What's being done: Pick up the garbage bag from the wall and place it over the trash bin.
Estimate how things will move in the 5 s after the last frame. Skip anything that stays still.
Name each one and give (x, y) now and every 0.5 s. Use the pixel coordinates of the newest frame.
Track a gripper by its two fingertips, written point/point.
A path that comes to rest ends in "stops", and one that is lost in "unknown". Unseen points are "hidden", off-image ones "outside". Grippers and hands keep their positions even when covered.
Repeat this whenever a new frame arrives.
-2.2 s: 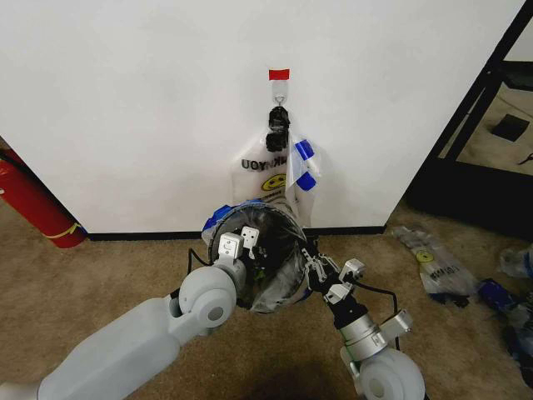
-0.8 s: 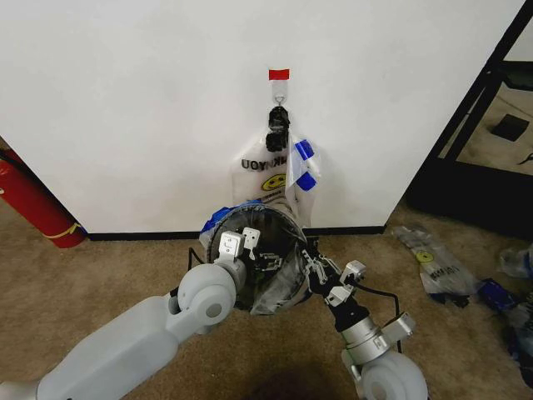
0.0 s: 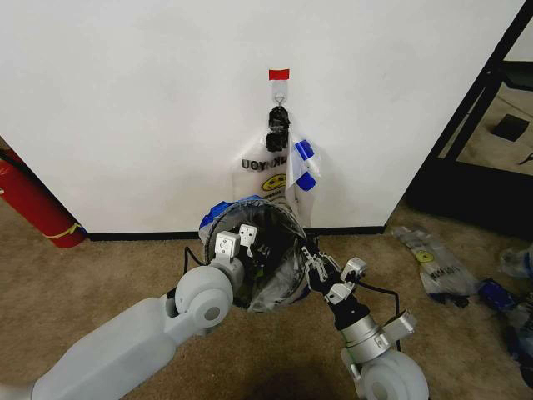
robot's left gripper: (259, 238)/(268, 241) (264, 239)/(264, 240) (261, 238)/(261, 238) (253, 235)/(261, 237) (259, 236)/(259, 236) (261, 235)/(261, 235) (255, 236)/(262, 238) (256, 234)/(269, 236) (265, 237)/(265, 237) (270, 235)/(270, 235) (273, 236)/(273, 236)

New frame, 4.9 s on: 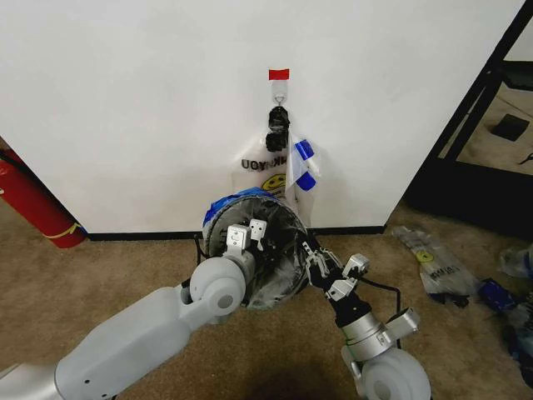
round trash bin: (257, 255) (257, 257) (256, 259) (256, 261) (258, 262) (266, 253) (277, 262) (272, 269) (267, 276) (264, 282) (271, 283)
translucent smiley garbage bag with blue handles: (256, 250) (254, 252) (253, 254) (252, 256) (256, 258) (264, 249) (277, 261) (271, 268) (266, 275) (264, 280) (272, 281)
robot's left gripper: (272, 236)/(273, 236) (273, 240)/(273, 240) (278, 246)/(280, 246) (267, 245)/(286, 250) (262, 243)/(294, 252) (255, 235)/(287, 243) (241, 223)/(279, 231) (147, 229)/(190, 227) (127, 260)/(171, 251) (129, 271)/(172, 259) (139, 271)/(182, 259)
robot's right gripper: (302, 230)/(301, 230) (300, 231)/(300, 231) (299, 235)/(298, 235) (300, 235)/(299, 235) (300, 237)/(300, 237) (308, 229)/(308, 229) (318, 241)/(318, 241) (300, 246)/(300, 246) (295, 255)/(295, 254) (304, 260)/(301, 256) (317, 265)/(305, 254)

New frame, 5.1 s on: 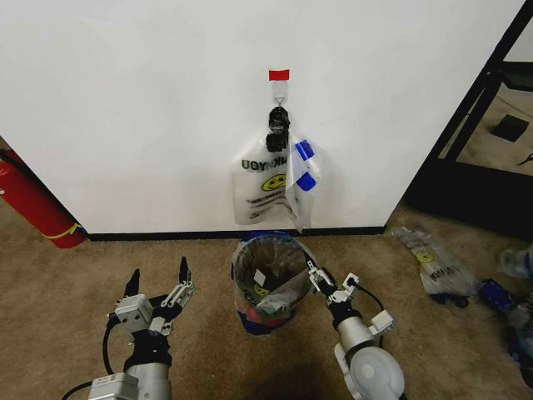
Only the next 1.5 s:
robot's left gripper: (140, 271)/(182, 259) (148, 268)/(191, 261) (156, 265)/(199, 262) (155, 256)/(200, 254)
robot's right gripper: (321, 266)/(307, 255) (361, 257)/(335, 251) (428, 278)/(383, 276) (438, 263)/(389, 258)

